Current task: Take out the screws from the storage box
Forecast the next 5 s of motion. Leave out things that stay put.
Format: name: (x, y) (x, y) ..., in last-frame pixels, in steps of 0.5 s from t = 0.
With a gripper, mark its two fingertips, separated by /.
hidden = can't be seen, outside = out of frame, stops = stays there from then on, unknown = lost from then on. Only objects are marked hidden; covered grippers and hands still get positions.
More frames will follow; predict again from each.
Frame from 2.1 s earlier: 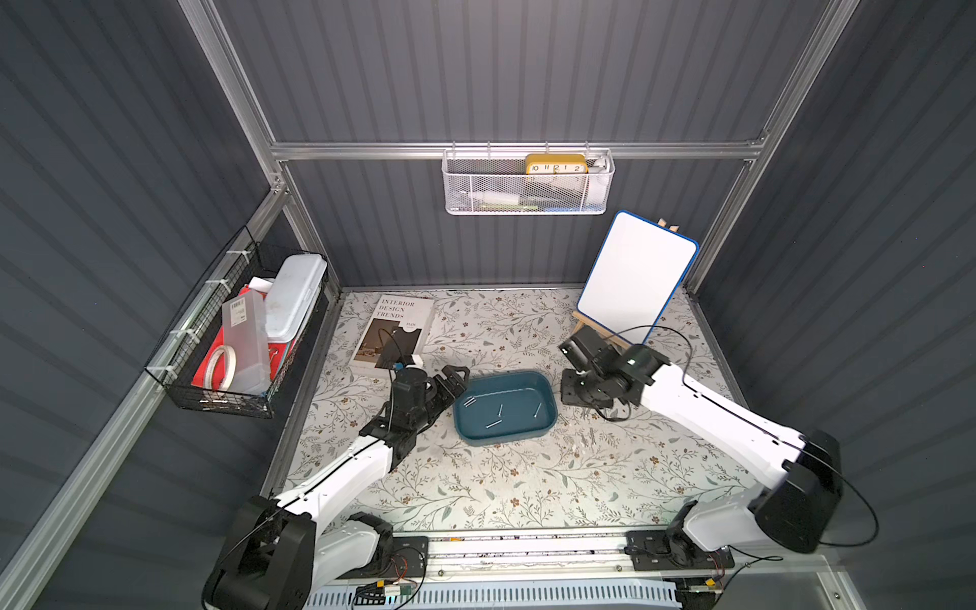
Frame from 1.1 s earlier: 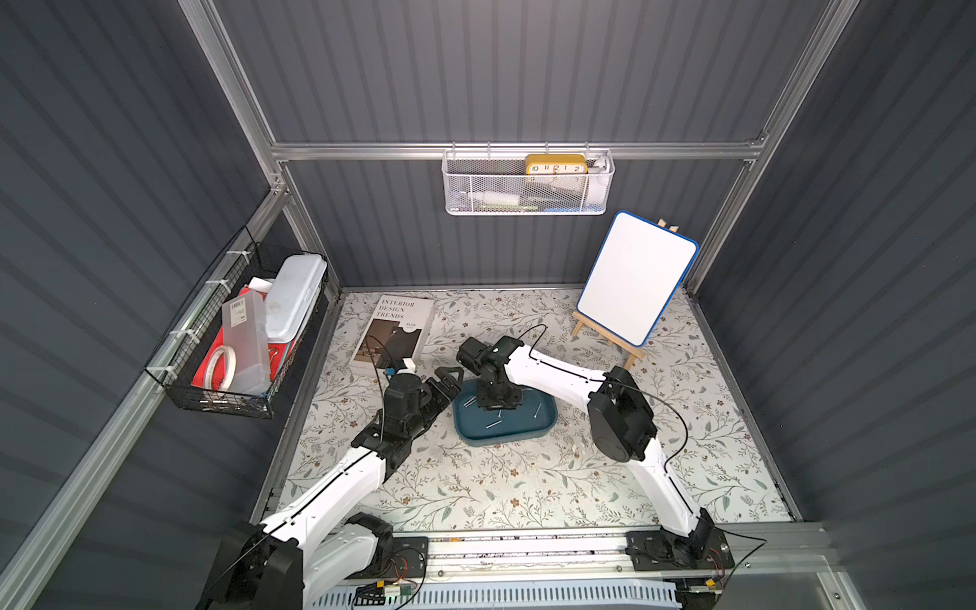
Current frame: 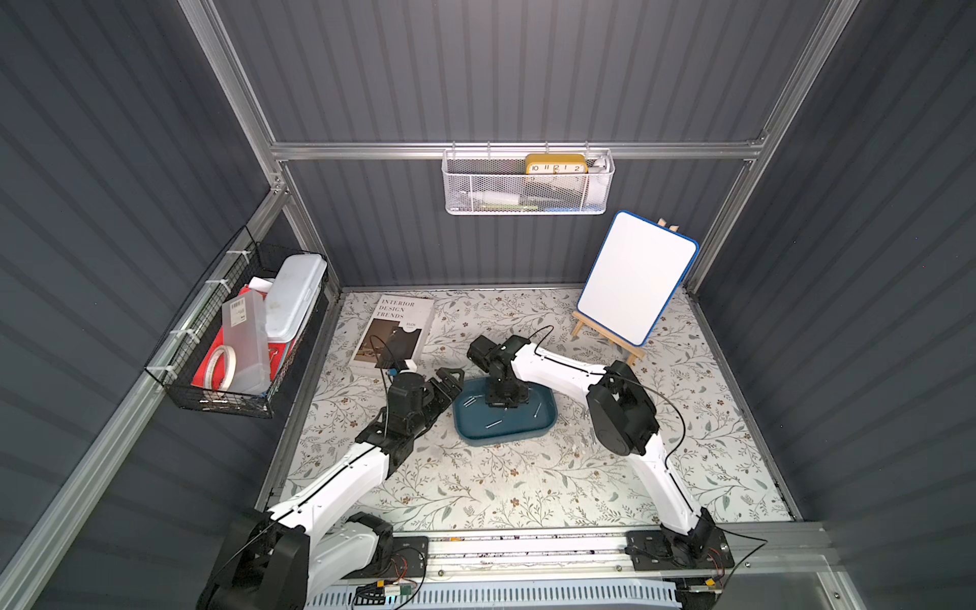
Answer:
small silver screw: (497, 407) hidden hidden hidden hidden hidden hidden hidden (596, 439) stops
robot's right gripper: (504, 402)/(506, 402) (513, 394)/(515, 394) (508, 390)/(510, 390) (520, 393)/(522, 392) (561, 395)/(563, 395) (607, 424)/(608, 424) (600, 437)/(602, 437) (598, 439)/(602, 439) (596, 428)/(603, 428) (588, 400)/(600, 403) (512, 391)/(524, 395)

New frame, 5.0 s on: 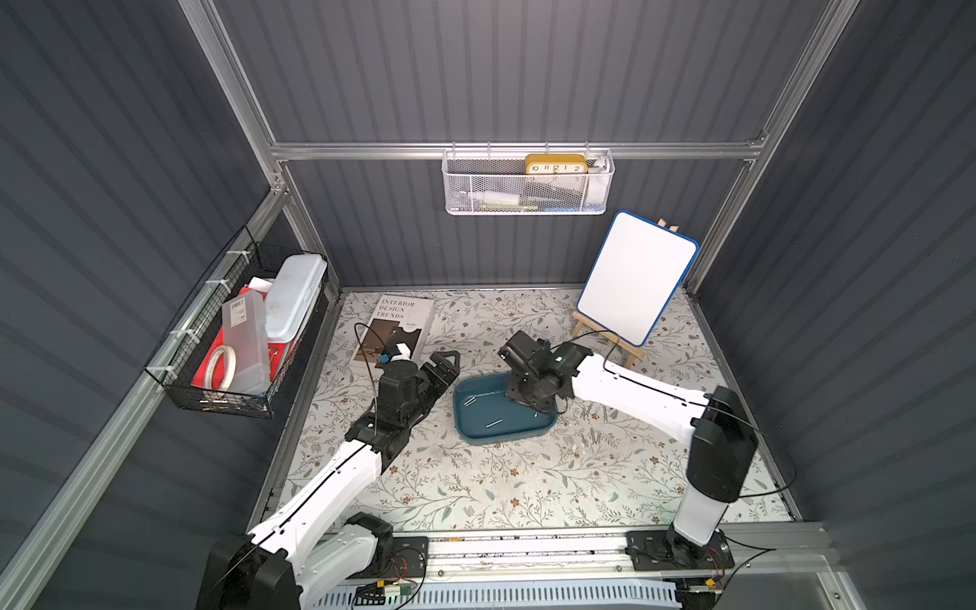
small silver screw: (471, 401) (471, 401) hidden hidden hidden hidden hidden (522, 403) (522, 403) hidden hidden
robot's left gripper: (439, 377)/(457, 354) (437, 377)/(455, 353) (430, 384)/(448, 358) (424, 390)/(442, 362) (423, 385)/(439, 357) (425, 383)/(441, 356) (432, 379)/(449, 354) (437, 386)/(456, 362) (440, 389)/(461, 366) (443, 393)/(463, 370) (443, 397)/(463, 374)
robot's right gripper: (512, 391)/(524, 395) (476, 388)/(486, 394) (466, 383)/(475, 390) (466, 386)/(474, 393) (470, 392)/(474, 395) (486, 399)/(490, 402) (514, 400)/(518, 401) (519, 386)/(526, 388) (520, 387)/(529, 389) (514, 396)/(526, 399) (517, 398)/(526, 400)

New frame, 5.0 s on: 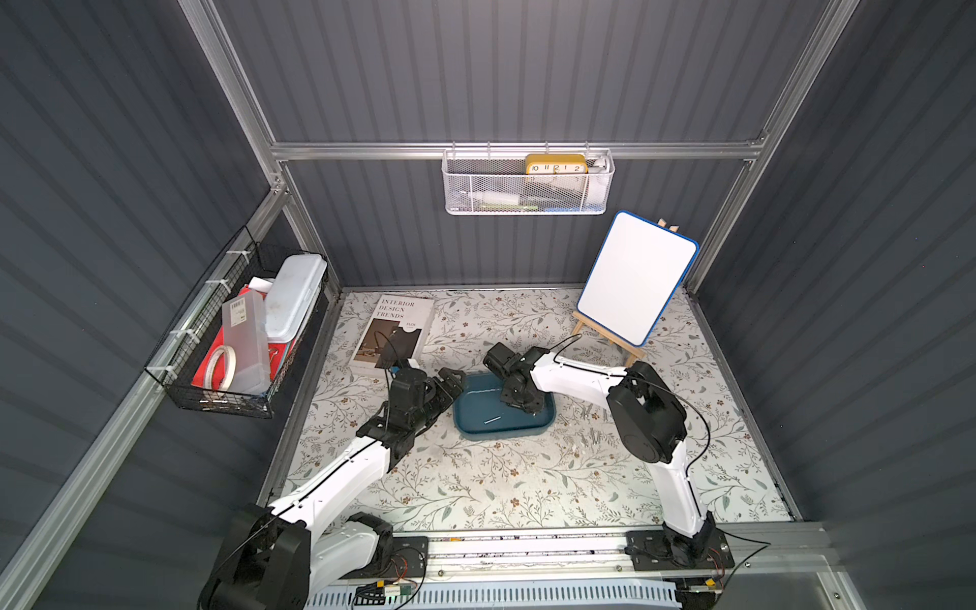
robot's right gripper: (517, 398)/(526, 400) (519, 395)/(521, 395) (521, 392)/(522, 392) (518, 391)/(522, 392) (518, 389)/(520, 389) (520, 385)/(521, 386) (531, 376)/(533, 376) (574, 397)/(576, 397) (569, 413)/(572, 414) (566, 418)/(574, 418) (570, 382)/(579, 385)

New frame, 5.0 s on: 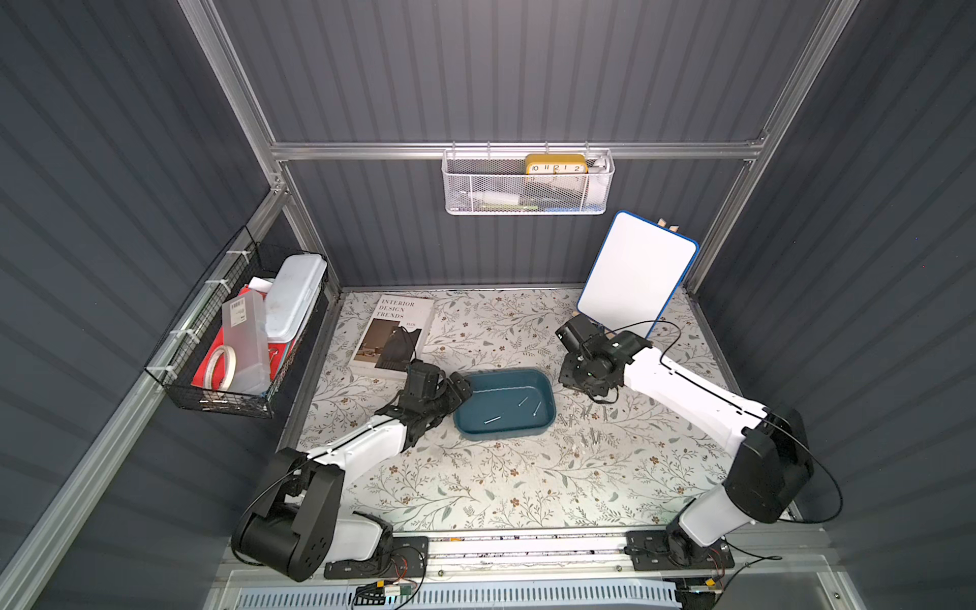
robot's right gripper: (569, 379)/(579, 382) (518, 389)/(530, 393) (514, 391)/(523, 396) (515, 394)/(524, 398) (519, 397)/(522, 399) (520, 394)/(521, 394) (517, 384)/(518, 385) (523, 382)/(524, 383) (548, 387)/(550, 387) (583, 417)/(584, 417) (577, 426)/(577, 426)

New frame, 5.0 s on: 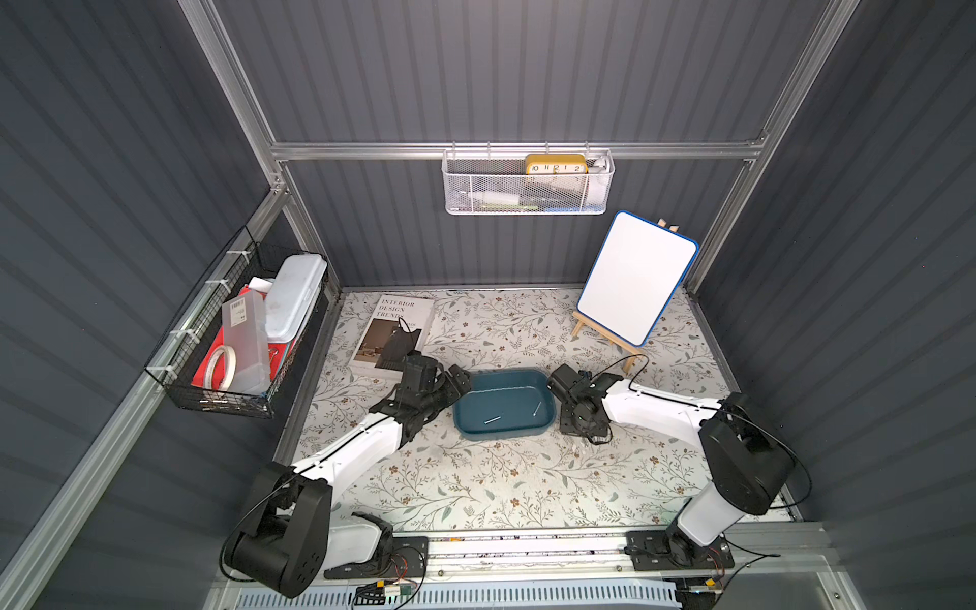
teal storage box: (503, 404) (503, 404) (503, 404) (503, 404) (499, 400) (500, 401) (499, 405) (499, 406) (499, 406) (500, 403) (505, 384)
small silver screw: (491, 419) (491, 419) (491, 419) (491, 419) (487, 409) (500, 392) (503, 400) (507, 408) (518, 416) (534, 415) (532, 387)
small silver screw: (537, 409) (537, 409) (537, 409) (537, 409) (530, 406) (523, 394) (530, 396) (532, 414) (528, 415) (537, 413) (538, 384)
robot's right gripper: (577, 426)/(577, 426) (572, 431)/(576, 431) (571, 424)/(581, 426) (585, 403)/(596, 405) (591, 408)/(602, 410) (596, 413)/(607, 416) (586, 417)/(596, 418) (551, 408)/(561, 407) (542, 411)/(551, 410) (547, 410)/(556, 409) (557, 409)/(566, 408)

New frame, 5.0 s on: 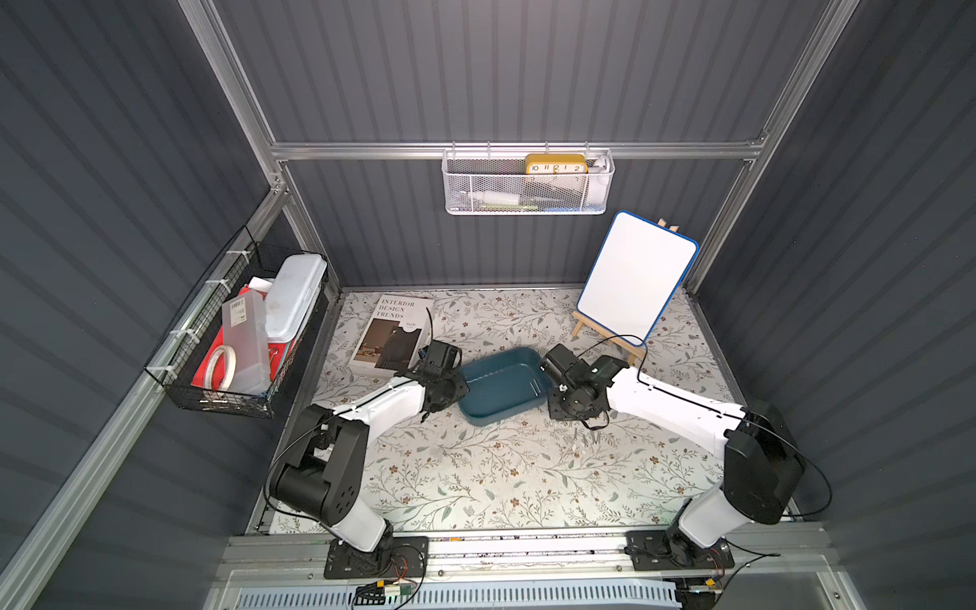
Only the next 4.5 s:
small silver screw: (532, 387) (508, 363) (485, 370) (476, 375) (474, 380) (474, 381) (475, 379) hidden hidden hidden
small silver screw: (538, 384) (514, 360) (488, 367) (477, 374) (476, 378) (476, 380) (477, 378) hidden hidden hidden
robot's left gripper: (455, 392)/(460, 389) (465, 381)/(468, 379) (455, 383)/(458, 381) (454, 388)/(457, 386) (454, 391)/(456, 390) (455, 392)/(462, 387) (450, 372)/(465, 360) (443, 359)/(459, 341) (434, 363)/(447, 342) (431, 361)/(444, 340)
robot's right gripper: (557, 409)/(566, 408) (569, 395)/(578, 396) (559, 394)/(567, 394) (531, 385)/(540, 385) (499, 381)/(507, 382) (487, 385)/(495, 387) (487, 378)/(495, 383) (485, 372)/(493, 378) (482, 371)/(489, 376) (479, 364)/(485, 370)

